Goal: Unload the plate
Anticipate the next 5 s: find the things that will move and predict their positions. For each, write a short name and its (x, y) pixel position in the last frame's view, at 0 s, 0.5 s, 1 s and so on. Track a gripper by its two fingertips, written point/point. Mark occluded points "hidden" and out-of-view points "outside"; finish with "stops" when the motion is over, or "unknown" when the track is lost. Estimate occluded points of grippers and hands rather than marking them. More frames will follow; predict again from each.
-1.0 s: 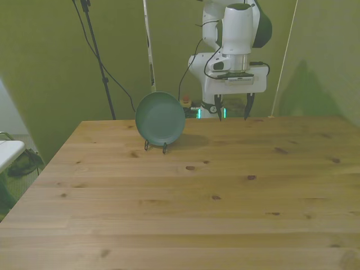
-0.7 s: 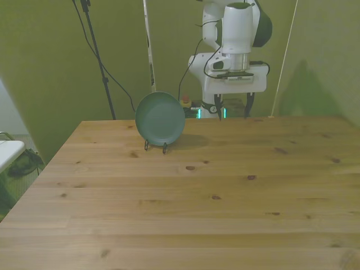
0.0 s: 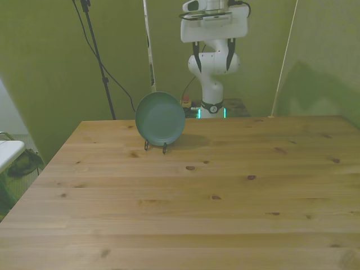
green plate: (160, 119) (160, 119) (160, 119) (160, 119) (160, 119) (160, 119) (160, 119) (159, 118) (157, 117) (151, 108) (143, 97)
gripper: (198, 69)/(222, 67) (166, 72)/(190, 67) (140, 77)/(162, 73) (153, 95)/(173, 87) (154, 96)/(172, 85) (155, 101)/(170, 87) (157, 102)/(171, 88) (163, 100)/(171, 91) (165, 96)/(166, 95) (160, 92)/(160, 92) (157, 73)/(157, 73)

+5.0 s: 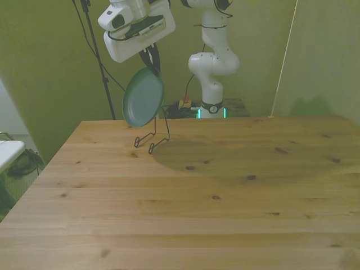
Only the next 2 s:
green plate: (143, 97) (147, 122) (151, 147) (154, 172) (153, 173)
gripper: (157, 73)/(157, 73) (187, 110)/(187, 110) (194, 166)/(194, 166) (184, 173)/(184, 173) (182, 173)/(182, 173)

